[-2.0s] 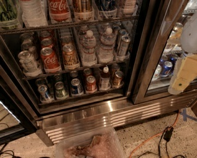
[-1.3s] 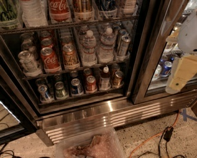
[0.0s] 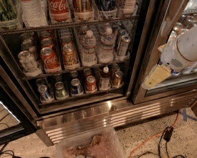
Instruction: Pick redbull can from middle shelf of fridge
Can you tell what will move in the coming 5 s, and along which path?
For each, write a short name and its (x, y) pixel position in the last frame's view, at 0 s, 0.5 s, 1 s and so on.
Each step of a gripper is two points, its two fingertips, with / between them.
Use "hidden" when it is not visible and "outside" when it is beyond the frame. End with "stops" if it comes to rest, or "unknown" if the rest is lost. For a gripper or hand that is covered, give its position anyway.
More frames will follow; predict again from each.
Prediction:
yellow-fingered robot gripper: (143, 87)/(159, 49) (143, 87)/(158, 49) (137, 85)/(154, 50) (130, 82)/(149, 51) (127, 81)/(146, 52) (122, 82)/(143, 56) (115, 79)/(139, 57) (111, 76)/(135, 56) (107, 74)/(132, 55) (104, 70)/(129, 54) (105, 67)/(128, 54)

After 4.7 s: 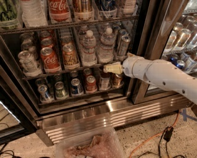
yellow-fingered robot gripper: (104, 69)/(128, 54) (106, 66)/(128, 54) (110, 63)/(129, 54) (113, 60)/(129, 52) (113, 57)/(128, 51) (117, 54)/(129, 50) (118, 53)/(129, 50) (117, 53)/(127, 49) (115, 52)/(126, 48) (114, 52)/(125, 49) (114, 53)/(126, 50)

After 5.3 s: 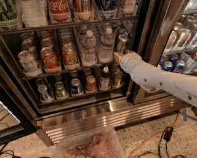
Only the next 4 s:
silver Red Bull can: (122, 46) (123, 46) (123, 46) (122, 46) (121, 46) (121, 44) (123, 40) (121, 41) (117, 48)
yellow-fingered robot gripper: (115, 54)/(126, 50) (117, 50)/(129, 48) (116, 49)/(129, 47) (115, 49)/(128, 46) (114, 49)/(127, 46) (115, 47)/(128, 45) (116, 43)/(131, 41) (114, 46)/(128, 41) (111, 55)/(125, 48)

